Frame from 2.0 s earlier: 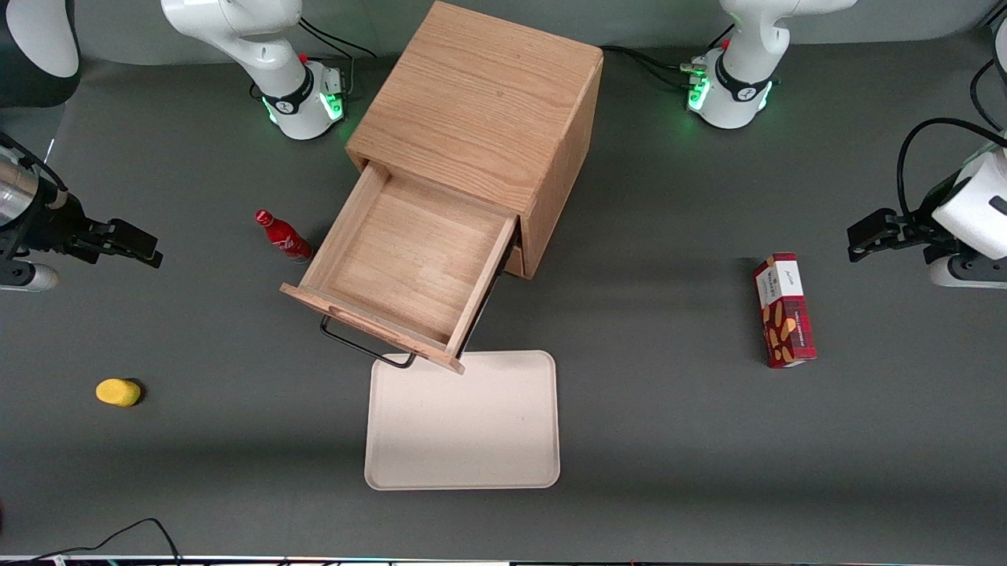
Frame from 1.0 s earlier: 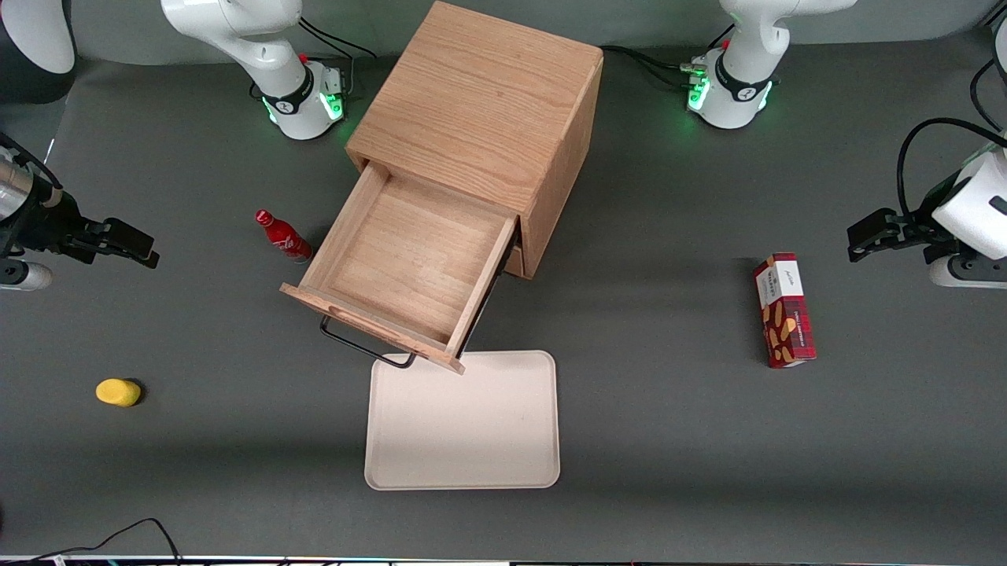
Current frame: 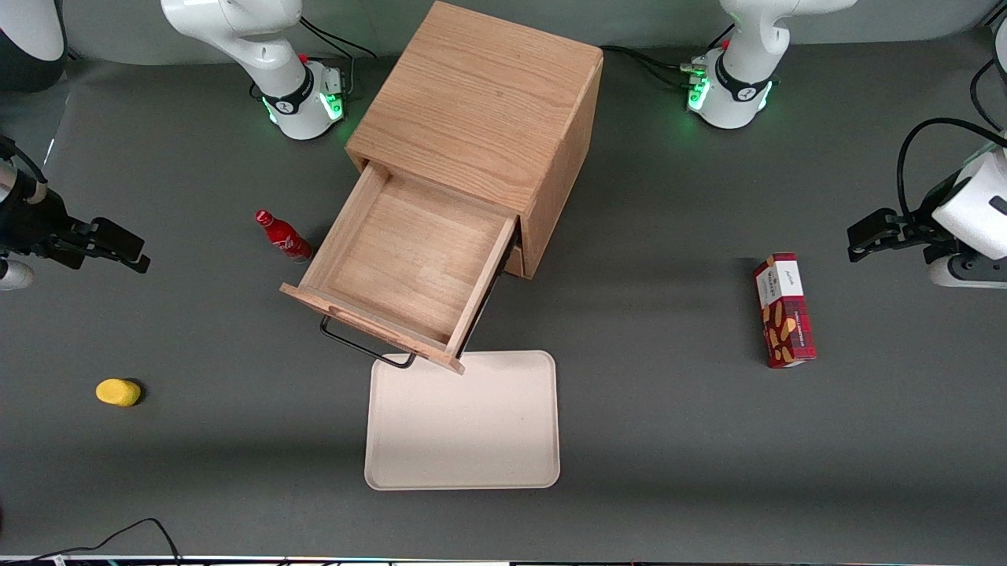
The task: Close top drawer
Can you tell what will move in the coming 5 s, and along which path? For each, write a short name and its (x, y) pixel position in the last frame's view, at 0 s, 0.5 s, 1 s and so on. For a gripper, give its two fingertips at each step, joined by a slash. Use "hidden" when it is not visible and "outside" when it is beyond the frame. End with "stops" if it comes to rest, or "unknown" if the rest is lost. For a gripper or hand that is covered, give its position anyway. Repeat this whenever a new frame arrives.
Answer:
gripper: (86, 265)/(146, 268) (139, 305)/(199, 303) (186, 357)/(245, 355) (198, 377)/(262, 359) (207, 399)/(273, 366) (250, 400)/(306, 362) (267, 397)/(316, 357) (295, 390)/(339, 349) (313, 388)/(354, 347) (319, 387)/(358, 347) (326, 385)/(364, 345)

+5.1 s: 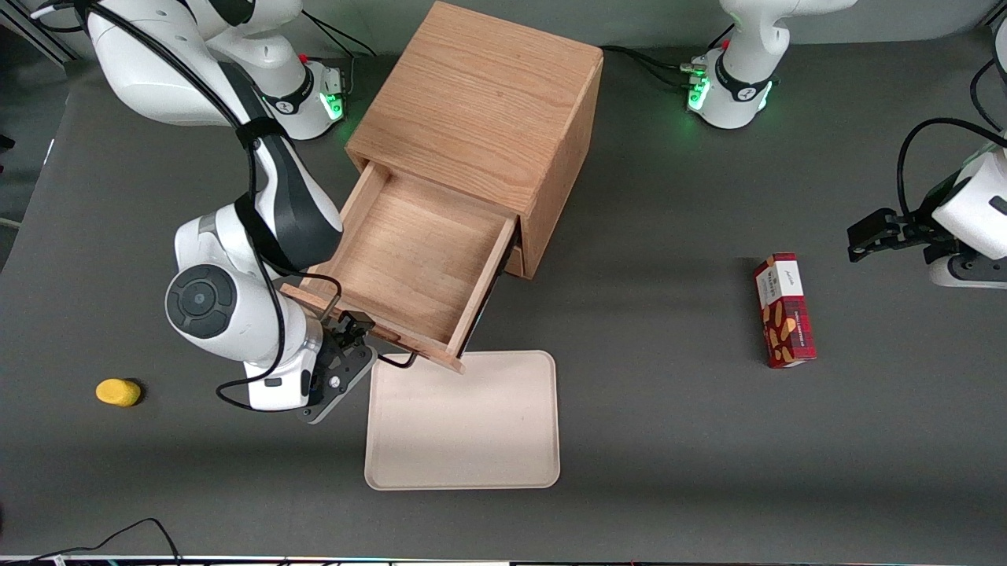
wooden top drawer: (408, 264) (408, 264) (408, 262) (410, 260) (412, 257) (412, 256) (411, 258) (411, 258) (413, 255) (416, 251) (419, 244)
gripper: (326, 385)/(364, 345) (323, 382)/(361, 342) (327, 378)/(364, 338) (331, 376)/(368, 336) (338, 370)/(374, 332) (338, 370)/(375, 331) (337, 372)/(374, 334) (338, 372)/(375, 336) (343, 371)/(379, 335) (348, 363)/(384, 330) (354, 352)/(390, 320)

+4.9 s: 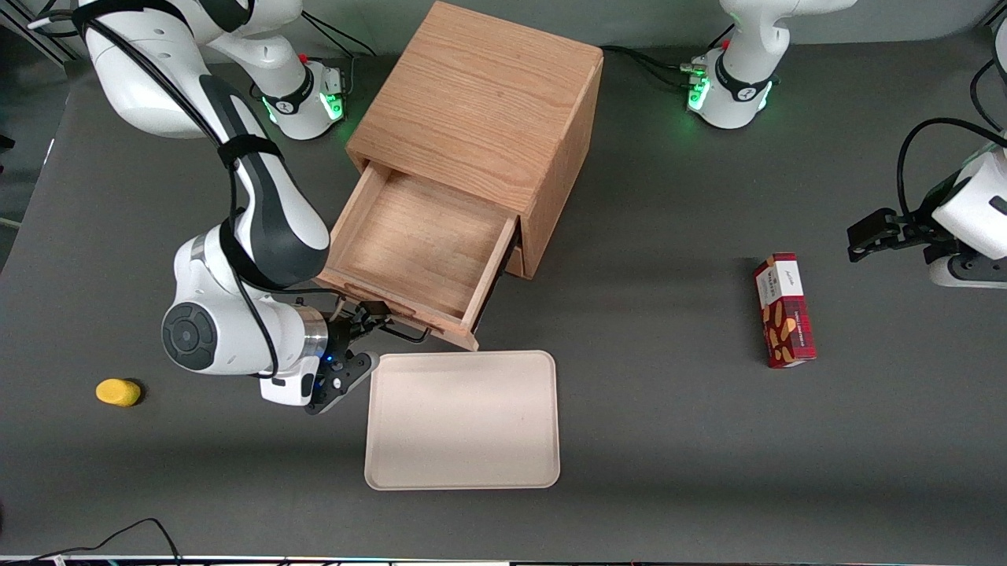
wooden top drawer: (419, 245) (423, 237) (427, 227) (436, 212) (445, 200) (452, 193) (455, 190) (454, 192) (453, 193) (456, 187) (459, 178)
gripper: (354, 353)/(390, 322) (356, 340)/(392, 309) (361, 327)/(398, 298) (369, 309)/(407, 283) (379, 295)/(419, 273) (390, 286)/(431, 267) (389, 287)/(431, 268) (387, 295)/(427, 272) (384, 302)/(421, 271) (389, 298)/(423, 264) (395, 289)/(428, 254)

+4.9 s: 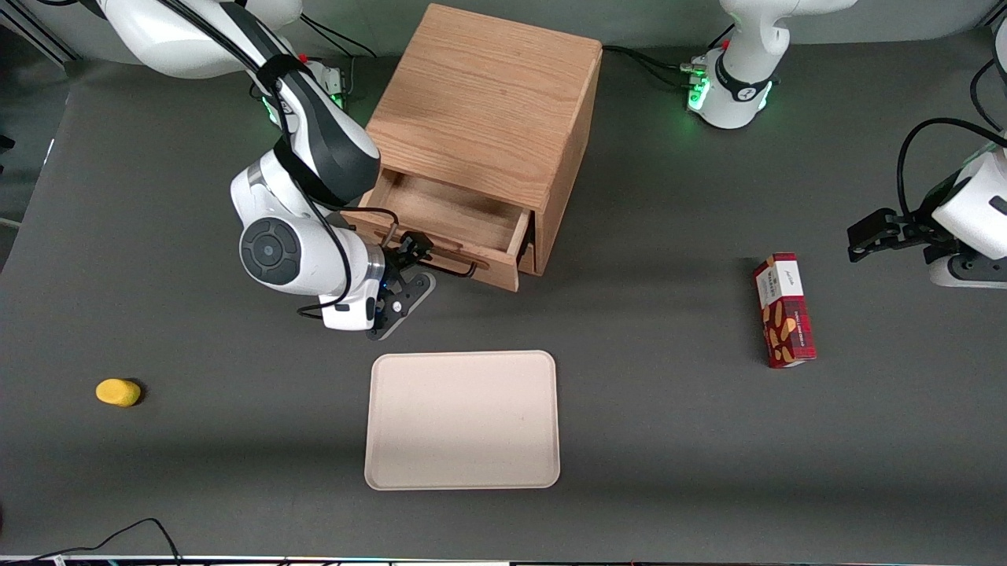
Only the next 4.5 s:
wooden top drawer: (458, 181) (463, 170) (468, 159) (473, 147) (478, 137) stops
gripper: (393, 292)/(427, 257) (401, 281)/(435, 245) (410, 270)/(444, 235) (417, 258)/(451, 223) (426, 249)/(459, 214) (425, 249)/(458, 214) (393, 247)/(431, 210) (272, 259)/(326, 229) (164, 283)/(223, 270) (128, 291)/(186, 285)

